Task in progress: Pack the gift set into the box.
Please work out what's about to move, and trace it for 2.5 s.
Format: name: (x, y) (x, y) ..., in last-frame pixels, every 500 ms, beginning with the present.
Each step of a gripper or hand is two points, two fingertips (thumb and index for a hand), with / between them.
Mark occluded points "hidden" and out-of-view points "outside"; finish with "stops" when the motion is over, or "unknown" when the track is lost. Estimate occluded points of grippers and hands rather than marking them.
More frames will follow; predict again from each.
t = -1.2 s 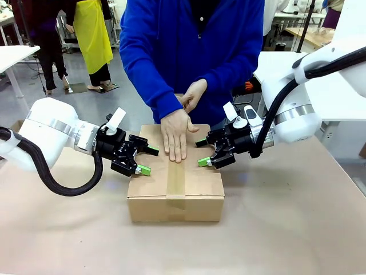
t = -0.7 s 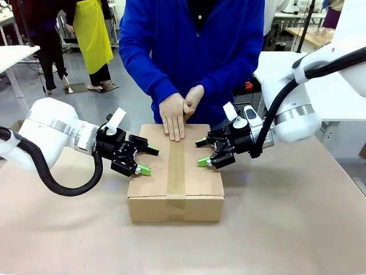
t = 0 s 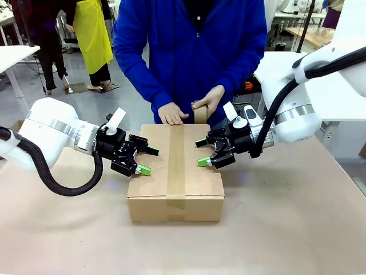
hand on the left: (189, 115)/(182, 124) (180, 123)/(174, 132) (182, 112)/(184, 123) outside outside outside
hand on the right: (193, 107)/(204, 119) (193, 108)/(206, 120) (197, 108)/(208, 120) (206, 121)/(213, 132) (212, 132)/(217, 142) (211, 132)/(215, 142)
robot's left gripper: (151, 173)/(159, 154) (151, 173)/(159, 154) (151, 173)/(159, 154) (142, 170)/(151, 150) (79, 165)/(89, 144) (84, 166)/(94, 144)
robot's right gripper: (196, 146)/(198, 163) (196, 146)/(198, 163) (196, 146)/(198, 163) (203, 142)/(205, 159) (277, 134)/(276, 148) (269, 134)/(269, 149)

